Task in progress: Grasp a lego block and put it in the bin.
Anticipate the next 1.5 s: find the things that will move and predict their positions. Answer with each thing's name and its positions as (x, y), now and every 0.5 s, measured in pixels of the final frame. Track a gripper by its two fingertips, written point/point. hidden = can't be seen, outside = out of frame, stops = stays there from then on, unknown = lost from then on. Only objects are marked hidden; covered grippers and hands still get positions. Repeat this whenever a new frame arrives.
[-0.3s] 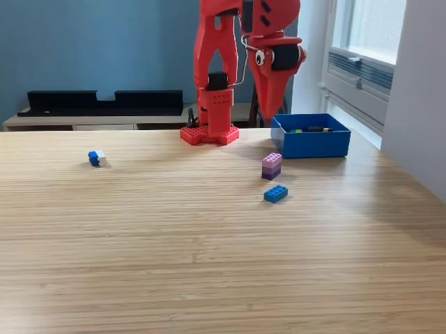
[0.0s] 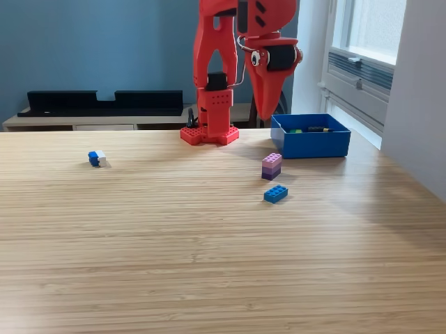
gripper: (265, 120)/(265, 120) (259, 122)/(259, 122) (268, 137)/(277, 141) (271, 141)/(290, 149)

